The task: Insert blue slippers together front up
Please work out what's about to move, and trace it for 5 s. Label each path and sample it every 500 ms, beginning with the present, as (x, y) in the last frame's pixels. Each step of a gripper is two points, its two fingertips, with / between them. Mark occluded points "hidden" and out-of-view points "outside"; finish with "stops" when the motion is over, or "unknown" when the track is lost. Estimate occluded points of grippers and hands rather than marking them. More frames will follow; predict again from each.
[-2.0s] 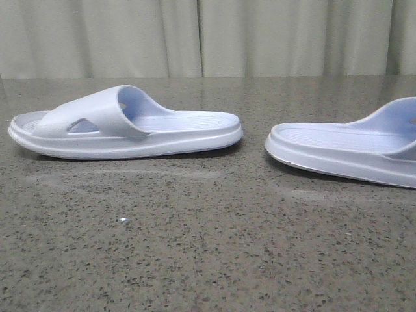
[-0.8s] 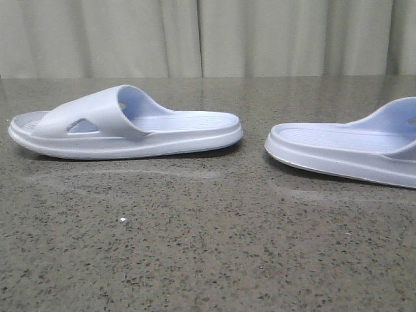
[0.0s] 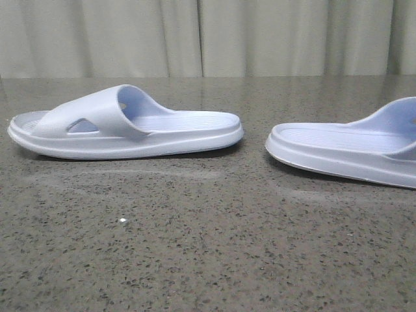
light blue slipper: (361, 147) (361, 147) (361, 147) (361, 147) (361, 147) (356, 148) (353, 148) stops
left gripper: outside outside outside outside outside outside outside (22, 88)/(4, 114) (42, 104)/(14, 133) (42, 109)/(16, 131) (43, 118)/(18, 130)

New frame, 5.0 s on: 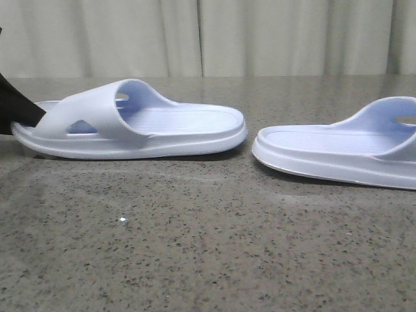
light blue slipper: (129, 123) (117, 111) (116, 86) (124, 60) (127, 49) (130, 59) (129, 83) (126, 70) (128, 88) (132, 107) (133, 115)
light blue slipper: (351, 148) (351, 100) (328, 50) (296, 30) (269, 30) (233, 44) (203, 67) (205, 54) (211, 79) (211, 84) (208, 84)
left gripper: (43, 118)/(18, 130) (29, 90)/(11, 101) (23, 64)/(8, 76) (30, 48)/(8, 64) (33, 35)/(11, 52) (40, 37)/(17, 53) (55, 42)/(32, 57) (45, 37)/(24, 53) (48, 59)/(26, 72) (54, 79)/(29, 97) (40, 33)/(16, 55)
right gripper: outside outside outside outside (372, 24)/(394, 34) (329, 38)/(350, 47) (283, 58)/(302, 66) (282, 49)/(299, 64) (345, 22)/(363, 28) (371, 11)/(389, 13) (381, 3)/(388, 8)

